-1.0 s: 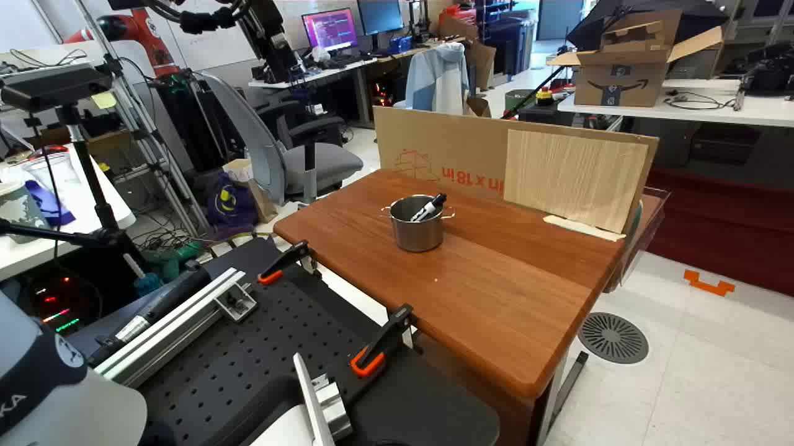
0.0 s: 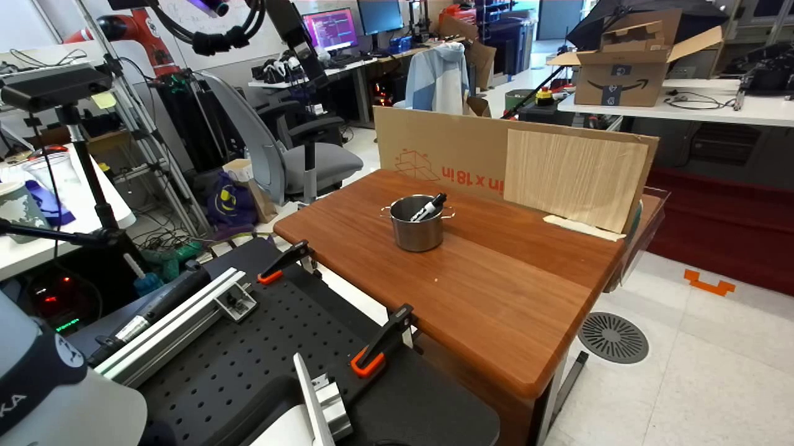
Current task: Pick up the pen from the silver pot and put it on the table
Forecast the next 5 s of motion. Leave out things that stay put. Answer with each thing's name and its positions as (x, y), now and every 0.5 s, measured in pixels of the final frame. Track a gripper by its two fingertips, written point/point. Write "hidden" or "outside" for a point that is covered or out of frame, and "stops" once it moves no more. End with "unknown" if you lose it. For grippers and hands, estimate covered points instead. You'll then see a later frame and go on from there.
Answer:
black and white marker pen: (424, 213) (424, 213) (424, 213) (424, 213) (424, 213) (424, 213) (424, 213) (424, 212) (424, 210) (424, 208) (424, 167)
gripper: (319, 75)/(324, 83) (361, 123)/(372, 120) (410, 145)/(417, 135) (427, 171)/(431, 155) (423, 183)/(427, 164) (425, 193)/(431, 173) (431, 203)/(438, 182) (438, 208)/(442, 195) (440, 206)/(442, 202) (442, 199)/(443, 195) (450, 147)/(450, 143)

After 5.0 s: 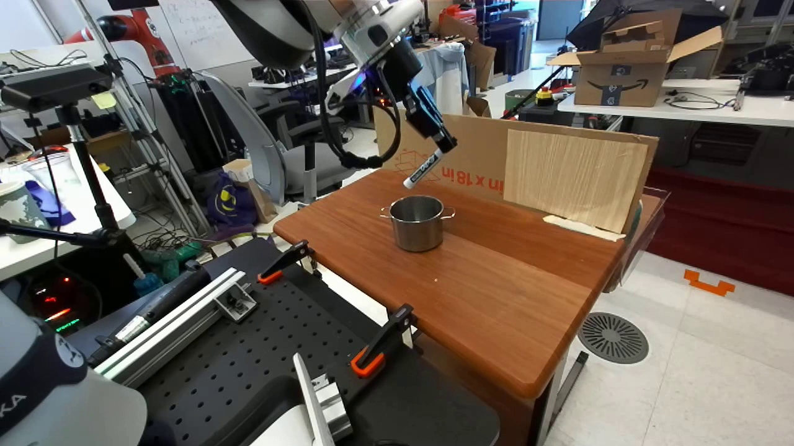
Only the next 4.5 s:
black and white marker pen: (424, 167) (414, 148) (398, 170) (387, 185) (378, 192) stops
gripper: (450, 147)/(450, 143) (439, 124)/(439, 121) (418, 157)/(418, 153) (405, 177)/(405, 174) (397, 195)/(398, 192) (397, 199)/(398, 192) (395, 204)/(396, 190) (395, 203)/(397, 188) (392, 174)/(392, 160) (386, 166)/(386, 151)

